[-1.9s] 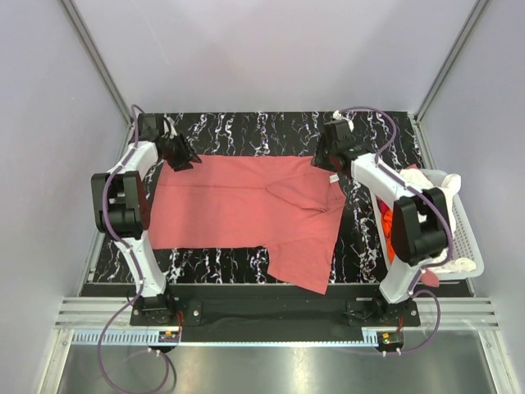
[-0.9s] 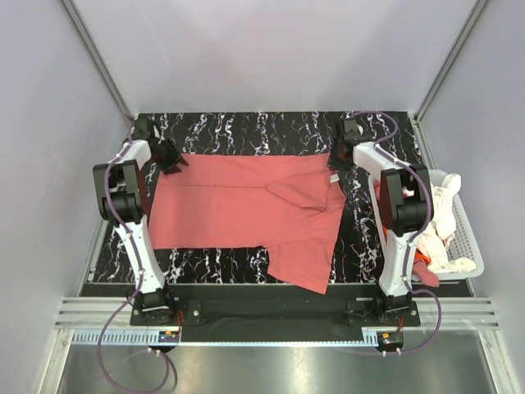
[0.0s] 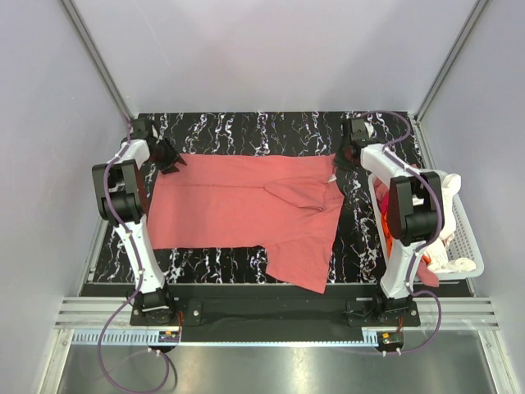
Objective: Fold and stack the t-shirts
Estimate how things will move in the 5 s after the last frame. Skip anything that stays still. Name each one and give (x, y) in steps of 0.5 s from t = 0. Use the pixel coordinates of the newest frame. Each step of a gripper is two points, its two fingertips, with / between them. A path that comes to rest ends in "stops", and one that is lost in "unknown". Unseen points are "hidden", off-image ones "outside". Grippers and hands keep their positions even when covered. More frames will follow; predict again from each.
salmon-red t-shirt: (251, 209) (251, 209) (251, 206) (253, 199) stops
robot's left gripper: (177, 170)/(185, 164) (177, 170)/(185, 164) (176, 168)/(183, 161) (177, 161)/(185, 153) (171, 179)/(181, 170) (171, 197)/(182, 187) (177, 194)/(187, 184) (178, 192)/(189, 182) stops
robot's right gripper: (337, 166)/(339, 167) (329, 154)/(329, 155) (334, 157)/(334, 158) (336, 145)/(338, 146) (320, 152)/(325, 154) (297, 195)/(309, 199) (289, 182)/(302, 189) (291, 188)/(304, 197) (294, 184)/(307, 194) (295, 182)/(308, 193) (283, 171)/(297, 179)

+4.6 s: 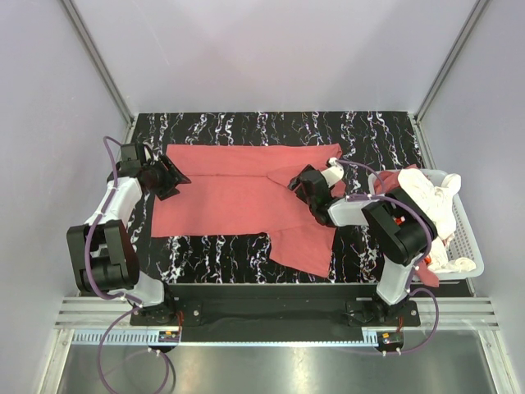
robot's left gripper: (179, 191)/(189, 181) (179, 190)/(190, 181) (179, 189)/(190, 180) (180, 190)/(190, 181) (180, 191)/(191, 181) (181, 191)/(192, 181) (161, 194)/(172, 182) (152, 226)/(158, 209) (157, 235)/(163, 220) (156, 237)/(161, 223) (155, 239)/(159, 225)
robot's right gripper: (293, 180)/(306, 190) (282, 169)/(295, 177) (289, 162)/(302, 168) (292, 172)/(294, 173) (290, 193)/(291, 193) (297, 186)/(298, 186) (301, 201)/(304, 202) (312, 232)/(319, 238) (329, 266)/(334, 272) (324, 273)/(329, 279) (327, 266)/(327, 266)

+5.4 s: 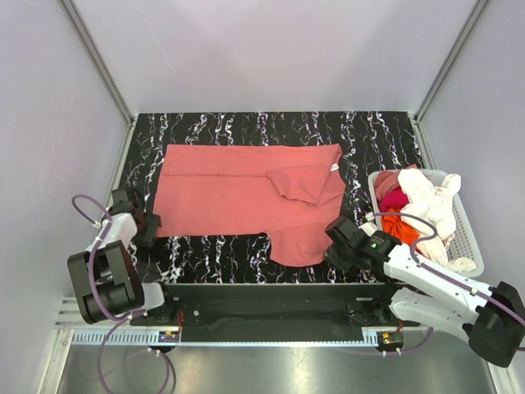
salmon-red t-shirt: (253, 197) (252, 192) (251, 186) (250, 180) (250, 177) stops
robot's left gripper: (155, 239)/(158, 227) (153, 229)/(153, 229) (154, 205)/(154, 205) (156, 190)/(156, 190) (163, 180)/(163, 180) (163, 180)/(163, 180) (163, 179)/(164, 177) (161, 175)/(165, 167) (166, 182)/(171, 175) stops
robot's right gripper: (325, 258)/(325, 258) (325, 248)/(325, 248) (324, 214)/(324, 214) (326, 175)/(326, 175) (332, 163)/(332, 163) (336, 159)/(336, 159) (334, 154)/(334, 154) (333, 153)/(333, 153) (333, 151)/(333, 151) (334, 154)/(334, 154) (329, 147)/(329, 147)

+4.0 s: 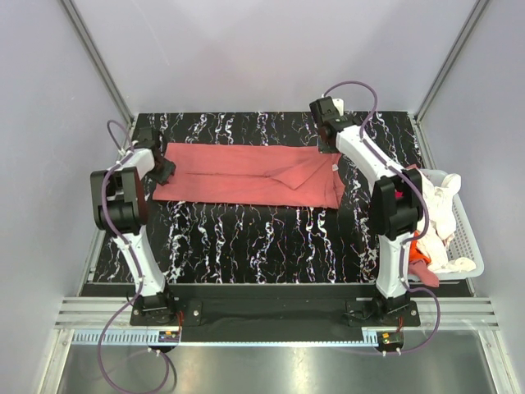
robot's left gripper: (166, 182)/(171, 175) (162, 182)/(167, 175) (162, 182)/(167, 175) (160, 172)/(165, 164) (188, 179)/(195, 172) (201, 181)/(208, 175) (202, 180)/(210, 175) (202, 180)/(210, 175) (202, 181)/(210, 175) (208, 181)/(215, 173) (190, 192)/(198, 185)
robot's right gripper: (333, 151)/(333, 151) (334, 154)/(334, 154) (329, 147)/(329, 147) (322, 146)/(332, 147) (299, 167)/(307, 174) (291, 176)/(296, 183) (292, 179)/(294, 181) (285, 160)/(285, 160) (278, 152)/(283, 155) (301, 183)/(305, 185) (324, 196)/(328, 198)

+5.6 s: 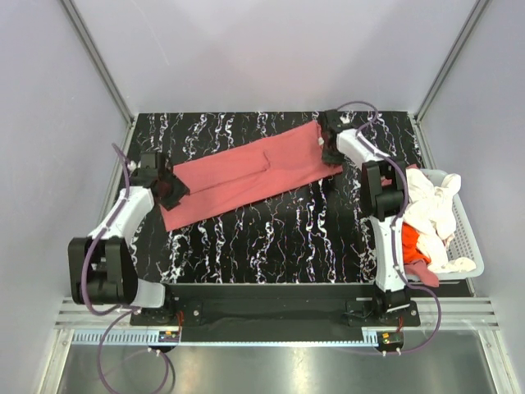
salmon-red t-shirt: (250, 174) (251, 172) (250, 172) (261, 188) (267, 197) (267, 197) (269, 197) (274, 200) stops
robot's left gripper: (180, 203)/(189, 194) (200, 217)/(211, 211) (197, 206)/(208, 200) (223, 228)/(233, 223) (270, 222)/(282, 219) (229, 217)/(241, 214) (255, 255)/(267, 257) (287, 261)/(298, 262) (299, 238)/(311, 240) (228, 232)/(243, 231) (214, 257)/(229, 256)
robot's right gripper: (331, 165)/(334, 166) (327, 130)/(335, 131) (330, 128)/(339, 131) (325, 146)/(334, 148) (316, 159)/(323, 161) (311, 151)/(316, 153) (306, 149)/(311, 151) (296, 143)/(301, 146) (295, 129)/(304, 133) (299, 218)/(310, 222) (303, 271)/(313, 276)

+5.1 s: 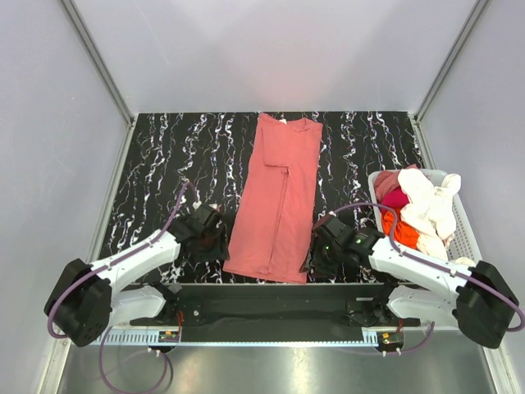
salmon-red t-shirt: (276, 201) (276, 201) (278, 201) (283, 202) (284, 202) (284, 202) (284, 199) (284, 193) (285, 178) (286, 169) (287, 166)
robot's left gripper: (214, 259)/(229, 257) (219, 263)/(231, 261) (224, 266)/(235, 265) (228, 270)/(238, 269) (232, 272)/(239, 271) (237, 273)/(238, 273) (242, 269)/(242, 269) (243, 243)/(243, 243) (257, 184)/(257, 184) (254, 166)/(254, 166) (252, 159)/(254, 159)
robot's right gripper: (301, 271)/(311, 275) (299, 275)/(308, 278) (308, 277)/(308, 277) (318, 277)/(318, 277) (319, 277)/(319, 277) (320, 277)/(320, 277) (318, 273)/(318, 273) (317, 250)/(317, 250) (319, 200)/(319, 200) (320, 169)/(320, 169) (322, 166)/(322, 166)

